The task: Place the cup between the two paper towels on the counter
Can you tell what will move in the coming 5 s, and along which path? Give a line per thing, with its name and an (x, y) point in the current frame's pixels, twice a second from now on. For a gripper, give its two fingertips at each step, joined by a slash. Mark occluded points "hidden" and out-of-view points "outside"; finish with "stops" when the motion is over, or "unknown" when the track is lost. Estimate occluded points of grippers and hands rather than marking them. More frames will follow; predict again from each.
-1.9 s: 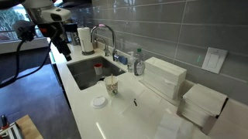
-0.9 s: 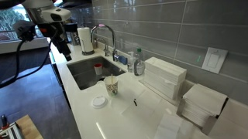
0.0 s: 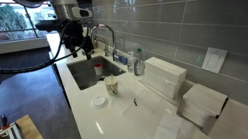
patterned paper cup: (112, 85) (112, 85) (112, 85) (112, 85) (112, 85) (112, 85) (112, 85) (112, 85) (113, 85) (111, 75) (112, 70)
gripper: (90, 60)/(77, 58) (104, 63)/(88, 63) (112, 65)/(97, 66) (113, 64)/(98, 65) (119, 69)/(104, 70) (124, 76)/(109, 76) (128, 82)/(114, 81) (124, 84)/(117, 83) (119, 82)/(118, 82) (117, 71)/(117, 71) (118, 65)/(117, 65)

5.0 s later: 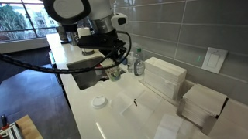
patterned paper cup: (112, 70) (114, 76) (117, 80) (126, 76) (145, 80) (160, 91) (164, 96) (165, 99) (166, 100) (168, 102) (168, 102)
gripper: (118, 65)/(117, 65) (119, 74)/(118, 74) (124, 80)/(123, 79) (131, 76)/(131, 76) (151, 84)/(150, 84) (166, 97)/(166, 96) (169, 102)/(169, 101) (169, 104)/(169, 103) (171, 106)/(170, 105) (172, 108)/(172, 107) (173, 110)/(172, 107)

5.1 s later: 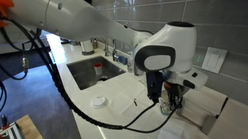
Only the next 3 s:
gripper: (173, 111)/(171, 107) (173, 106)/(167, 94) (174, 105)/(163, 91) (168, 92)/(156, 83) (144, 81)/(136, 73) (121, 73)/(117, 66) (103, 63)/(98, 57)

